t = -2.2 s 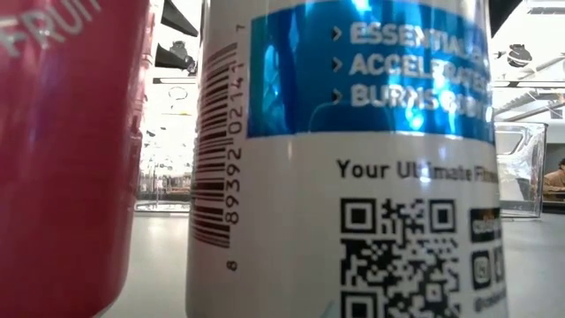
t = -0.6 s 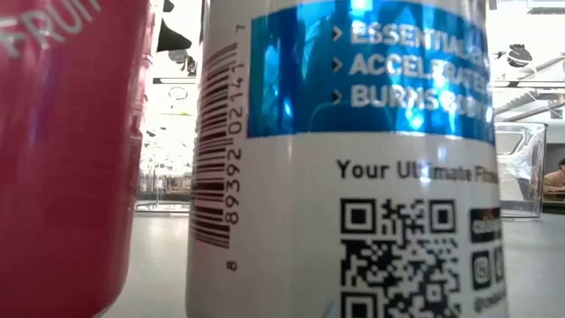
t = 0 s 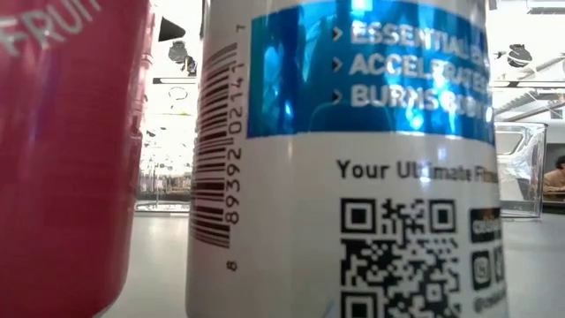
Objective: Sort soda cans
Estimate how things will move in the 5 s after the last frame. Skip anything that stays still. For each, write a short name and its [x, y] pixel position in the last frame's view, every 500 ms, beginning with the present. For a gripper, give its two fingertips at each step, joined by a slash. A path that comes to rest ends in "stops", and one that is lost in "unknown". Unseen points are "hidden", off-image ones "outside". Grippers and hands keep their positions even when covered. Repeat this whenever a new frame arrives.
robot's left gripper: [191, 27]/outside [186, 21]/outside [185, 19]/outside [185, 19]/outside [185, 19]/outside [185, 20]/outside [186, 25]/outside [195, 40]/[180, 3] [197, 46]/[186, 11] stops
robot's right gripper: outside outside outside outside outside outside/[459, 9] [377, 32]/[391, 53] [335, 72]/[345, 84] [323, 127]/[332, 131] [313, 152]/[323, 153] [322, 164]/[331, 165]

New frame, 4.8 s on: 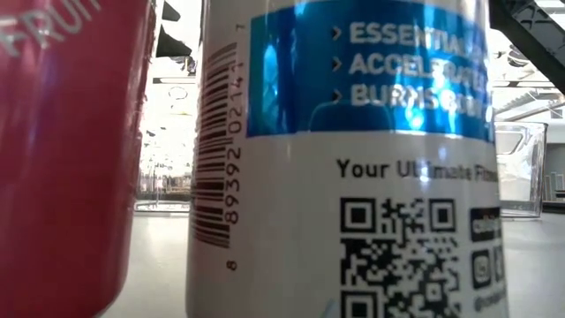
robot's left gripper: [197, 48]/[187, 13] [198, 49]/[189, 16] [198, 49]/[189, 16] [198, 49]/[189, 16] [197, 47]/[186, 12] [197, 46]/[186, 10] [197, 47]/[185, 10] [197, 47]/[185, 10] [197, 46]/[186, 10] [197, 47]/[186, 10] [193, 25]/outside
robot's right gripper: [317, 159]/[327, 160] [317, 164]/[327, 165] [315, 159]/[327, 161] [314, 128]/[328, 134] [338, 64]/[359, 76] [396, 21]/[421, 39] [538, 5]/outside outside outside/[547, 14] outside/[480, 15] outside/[530, 8]

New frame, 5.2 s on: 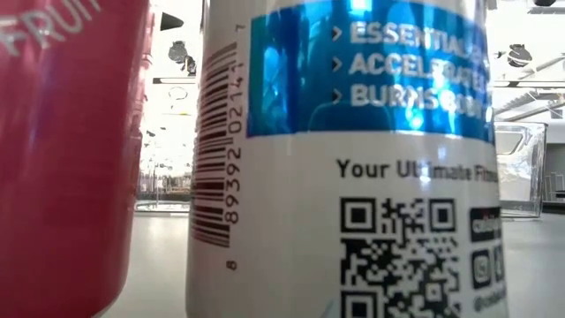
robot's left gripper: [191, 19]/outside [187, 7]/outside outside outside outside stops
robot's right gripper: outside/[546, 4] outside outside outside outside outside outside outside outside outside outside

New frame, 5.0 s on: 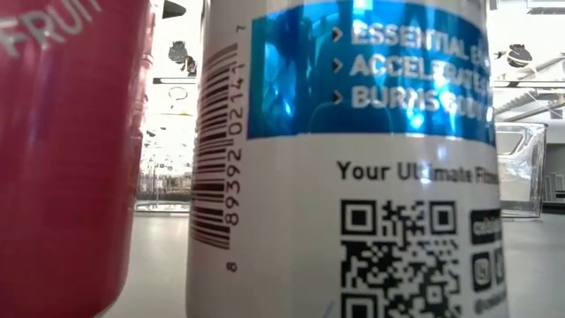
robot's left gripper: [194, 4]/outside [194, 4]/outside [204, 20]/outside [213, 36]/[218, 0] [213, 35]/outside stops
robot's right gripper: outside outside [463, 27]/[479, 47] [414, 93]/[432, 99] [422, 138]/[439, 142] [426, 146]/[439, 148] [420, 157]/[432, 157] stops

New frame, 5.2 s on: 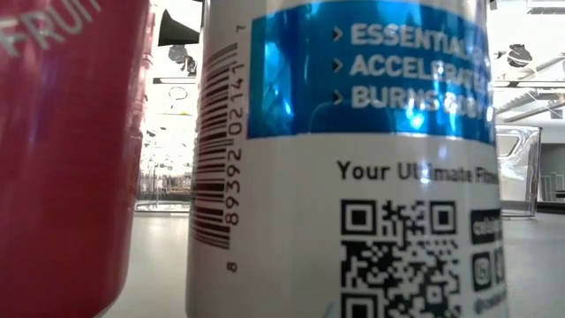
robot's left gripper: [213, 35]/outside [213, 35]/outside [213, 35]/outside [213, 35]/outside [213, 35]/outside [213, 35]/outside [211, 40]/[219, 2] [211, 41]/[215, 0] [206, 24]/outside outside [64, 13]/outside
robot's right gripper: [421, 157]/[434, 156] [415, 149]/[431, 148] [401, 88]/[423, 96] [401, 19]/[418, 50] [396, 18]/[407, 74] [394, 21]/[407, 74] [394, 21]/[408, 75] [395, 21]/[408, 74] [407, 41]/[411, 82] [455, 75]/[447, 104] [485, 65]/[462, 98]

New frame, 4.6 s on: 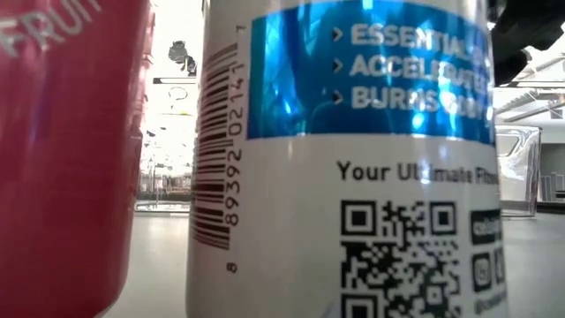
robot's left gripper: outside [40, 8]/outside outside outside outside outside outside outside [45, 27]/outside [181, 53]/[194, 22] [243, 82]/[251, 65]
robot's right gripper: [465, 72]/[452, 102] [487, 65]/[463, 97] [511, 53]/[475, 92] [510, 41]/[473, 86] [511, 40]/[472, 85] [511, 40]/[472, 84] [513, 41]/[471, 84] [513, 41]/[470, 83] [509, 37]/[472, 84] [500, 9]/[465, 70] outside/[458, 60]

